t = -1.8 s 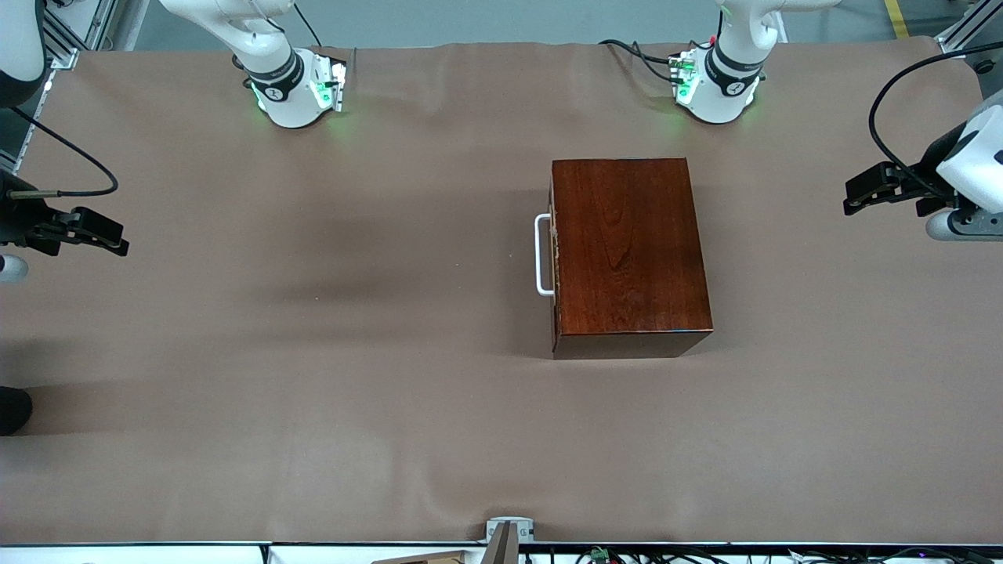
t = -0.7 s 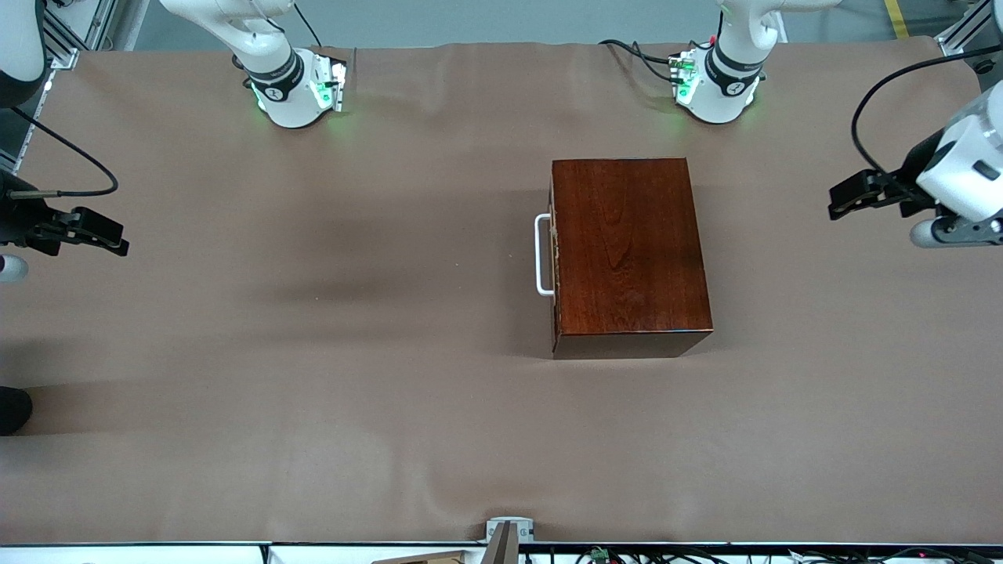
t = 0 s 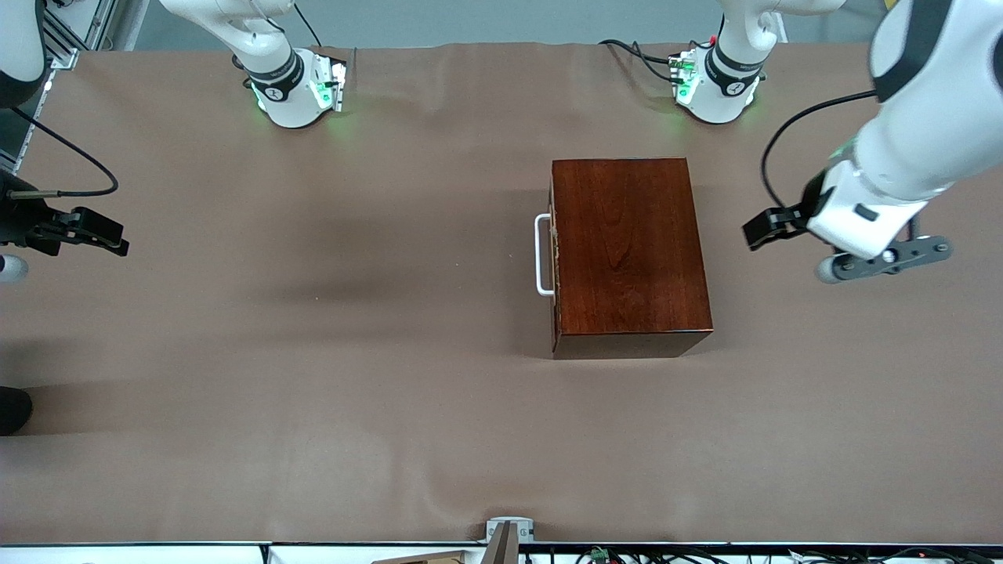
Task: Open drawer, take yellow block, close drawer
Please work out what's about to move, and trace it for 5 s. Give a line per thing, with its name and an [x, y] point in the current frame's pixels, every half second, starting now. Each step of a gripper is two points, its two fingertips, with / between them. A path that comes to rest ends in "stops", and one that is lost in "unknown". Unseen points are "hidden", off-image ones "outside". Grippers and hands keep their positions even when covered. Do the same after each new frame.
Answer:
robot's left gripper: [751, 245]/[811, 232] [699, 254]/[757, 238] [636, 259]/[691, 241] [584, 260]/[637, 245] [552, 263]/[604, 250] [528, 266]/[578, 255] [520, 267]/[568, 258] [504, 276]/[551, 265] [493, 274]/[539, 262] stops

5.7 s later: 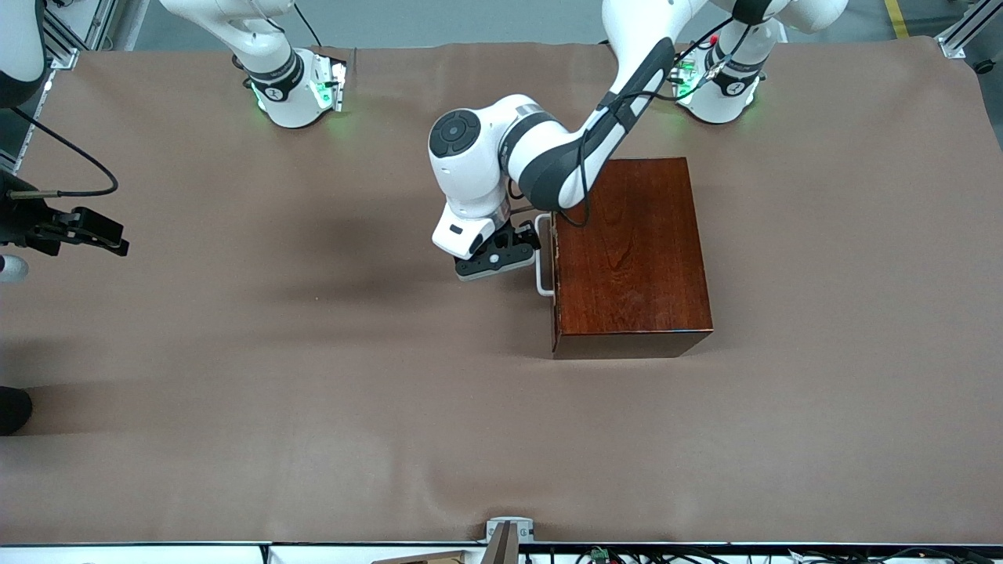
wooden drawer with white handle: [617, 257] [617, 257] [617, 257] [617, 257] [611, 257] [605, 257] [599, 257] [593, 258] [588, 258] [579, 258] [570, 258]
robot's left gripper: [480, 272]/[524, 260] [493, 270]/[537, 262] [497, 265]/[539, 257] [496, 263]/[538, 253] [488, 264]/[531, 255] [483, 265]/[526, 256] [477, 265]/[519, 257] [470, 267]/[513, 258] [466, 267]/[509, 258] [455, 266]/[499, 259] [446, 265]/[490, 259]

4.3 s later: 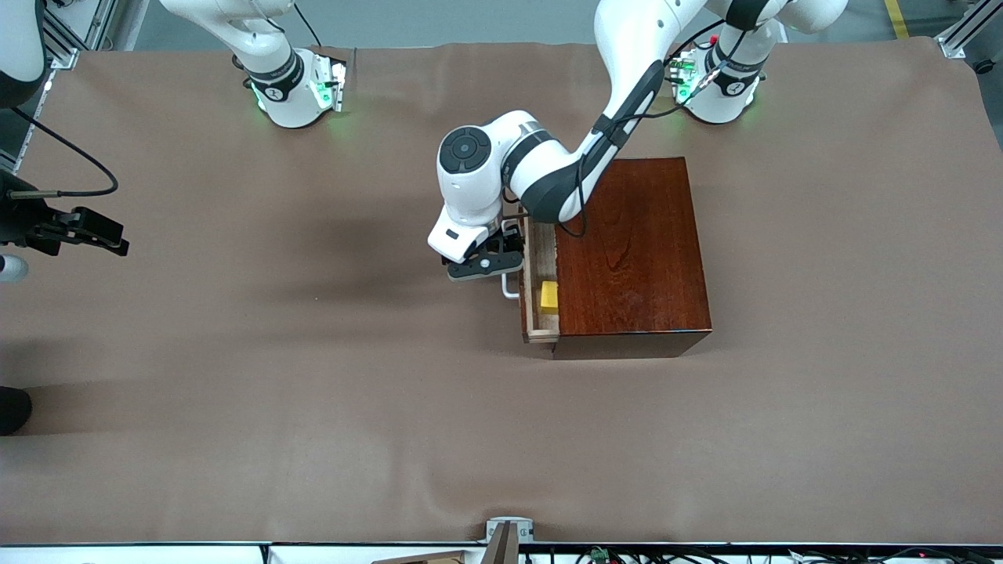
wooden drawer with white handle: [585, 258] [572, 258] [568, 258] [565, 258] [558, 259] [549, 260] stops
yellow block: [553, 296] [542, 298] [538, 298] [535, 298] [528, 298] [519, 299] [513, 299] stops
robot's left gripper: [461, 266]/[504, 258] [448, 265]/[491, 259] [445, 265]/[489, 259] [441, 264]/[485, 260] [433, 263]/[477, 263] [424, 264]/[469, 263] [416, 263]/[461, 263] [416, 262]/[461, 262] [394, 255]/[442, 256] [411, 270]/[461, 267] [533, 334]/[582, 314]
robot's right gripper: [60, 250]/[124, 250] [60, 249]/[124, 250] [60, 249]/[124, 250] [60, 249]/[124, 250] [60, 249]/[124, 250] [60, 249]/[124, 250] [60, 249]/[124, 250] [60, 249]/[124, 250] [60, 249]/[124, 250] [62, 249]/[125, 250] [89, 251]/[153, 248]

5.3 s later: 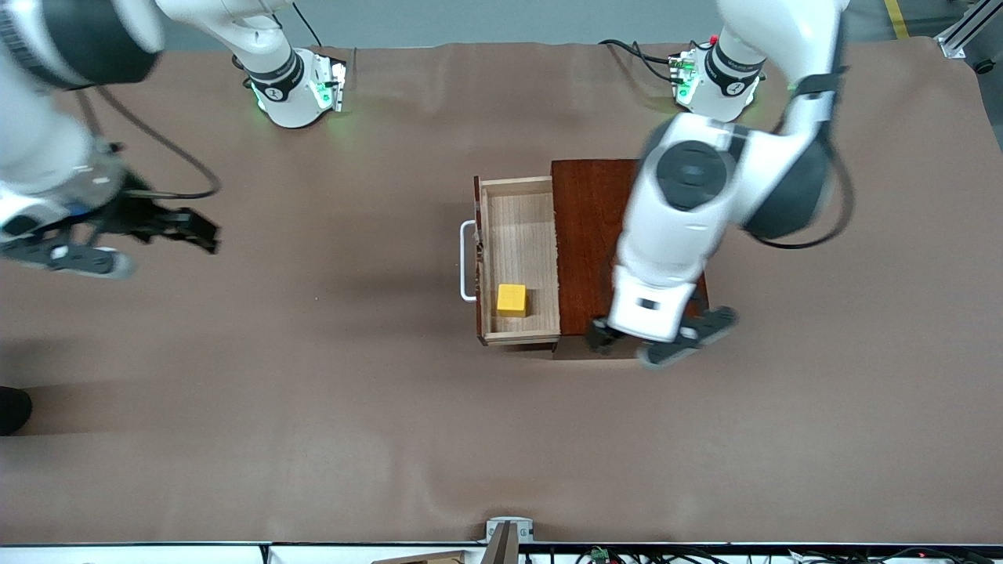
yellow block: [511, 299] [511, 299] [511, 299] [511, 299] [511, 299] [511, 299] [511, 299] [513, 284] [472, 260] [370, 251] [232, 257]
robot's left gripper: [605, 350]/[654, 325] [722, 356]/[771, 329] [802, 326]/[852, 302] [839, 300]/[892, 281] [876, 265]/[932, 252] [898, 231]/[955, 220] [875, 198]/[938, 192] [941, 182]/outside [960, 195]/outside [956, 204]/outside [938, 213]/[1001, 202]
robot's right gripper: [155, 238]/[215, 247] [344, 186]/[383, 222] [450, 199]/[465, 245] [506, 229]/[509, 273] [512, 262]/[506, 305] [513, 275]/[507, 317] [515, 278]/[509, 320] [520, 284]/[517, 309] [506, 228]/[506, 256] [380, 234]/[396, 261] [218, 234]/[244, 252]

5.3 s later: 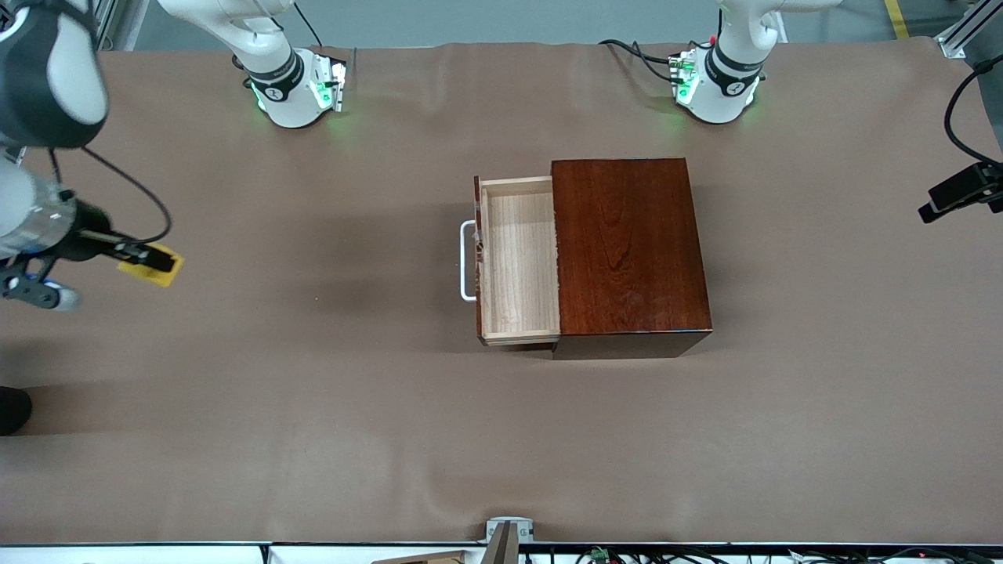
wooden drawer with white handle: [542, 260] [542, 260] [542, 260] [542, 260] [542, 260] [542, 260] [542, 260] [544, 260] [557, 259] [597, 257] [616, 257]
yellow block: [150, 265] [145, 308] [176, 358] [253, 395] [261, 411] [263, 418] stops
robot's left gripper: [926, 217]/[990, 207] [890, 221]/[953, 212] [732, 222]/[792, 214] [581, 241]/[631, 220] [493, 270]/[527, 237] [453, 266]/[468, 225] [454, 276]/[454, 235] [470, 278]/[469, 237] [481, 277]/[479, 235] [527, 282]/[520, 240] [552, 287]/[544, 244]
robot's right gripper: [145, 253]/[174, 264] [137, 290]/[166, 292] [163, 355]/[191, 357] [244, 386]/[270, 388] [248, 404]/[273, 407] [253, 411]/[277, 415] [224, 409]/[265, 417] [141, 350]/[191, 359] [90, 269]/[144, 275] [82, 209]/[139, 213] [73, 213]/[132, 215]

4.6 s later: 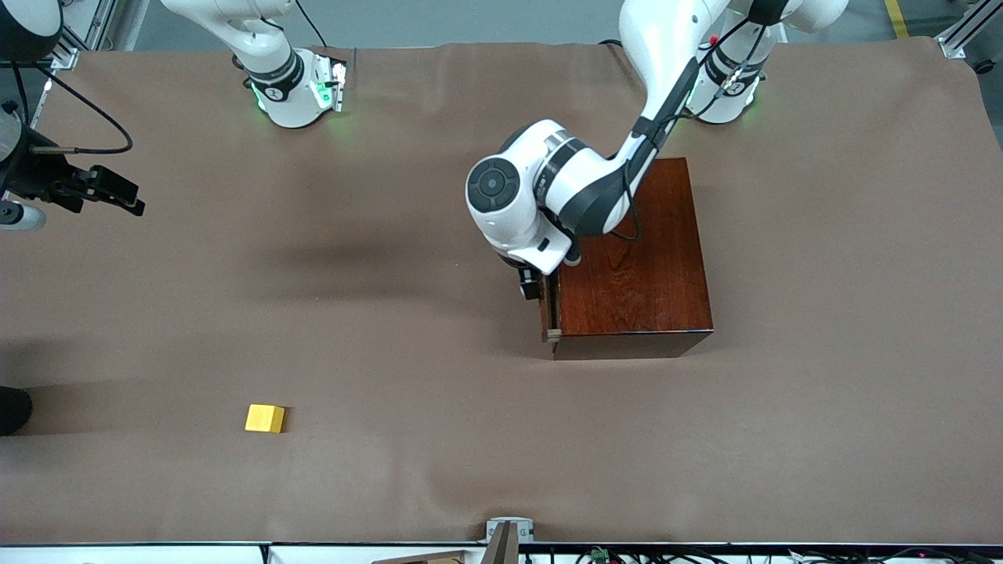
robot's left gripper: [534, 284]/[527, 241] [552, 286]/[544, 244] [556, 296]/[552, 250] [704, 342]/[696, 285] [855, 324]/[857, 265] [890, 248]/[927, 210] [865, 203]/[927, 195] [846, 197]/[912, 198] [846, 207]/[911, 207] stops
robot's right gripper: [83, 208]/[140, 210] [71, 215]/[130, 217] [71, 222]/[131, 224] stops

